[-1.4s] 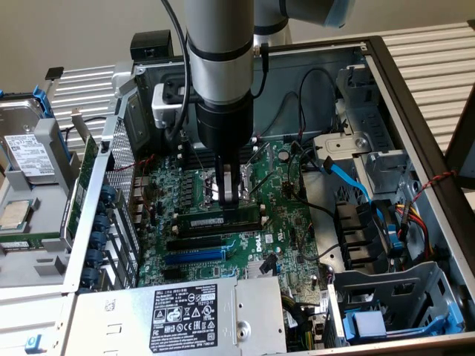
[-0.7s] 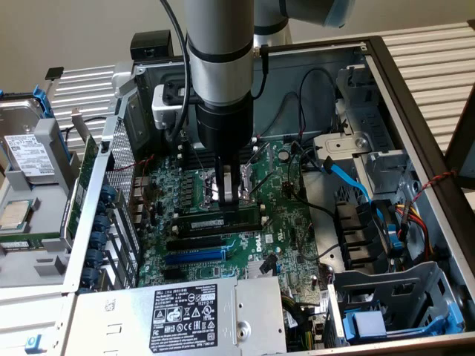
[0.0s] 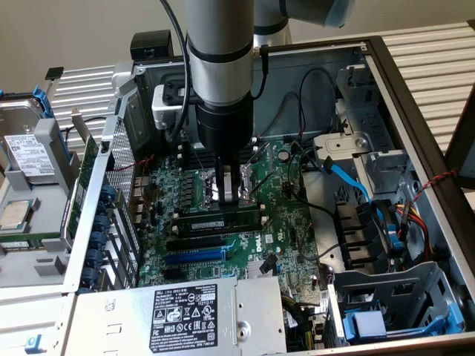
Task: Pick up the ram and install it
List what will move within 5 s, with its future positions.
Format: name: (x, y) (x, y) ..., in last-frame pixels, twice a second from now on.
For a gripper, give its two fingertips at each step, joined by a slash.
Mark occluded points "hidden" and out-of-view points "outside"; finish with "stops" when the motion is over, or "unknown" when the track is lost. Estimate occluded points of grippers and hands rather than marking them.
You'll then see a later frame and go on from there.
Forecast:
black robot gripper: (230, 220)/(230, 214) (230, 219)/(230, 211) (230, 217)/(229, 208) (229, 213)/(228, 204) (228, 210)/(227, 202) (227, 209)/(226, 202) (226, 209)/(225, 204) (224, 209)/(223, 205) (221, 210)/(221, 207) stops

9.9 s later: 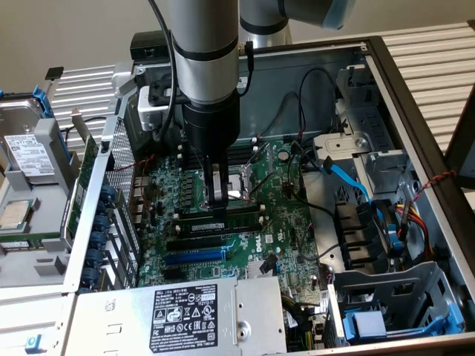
black robot gripper: (219, 218)/(219, 215) (218, 212)/(218, 209) (218, 208)/(218, 205) stops

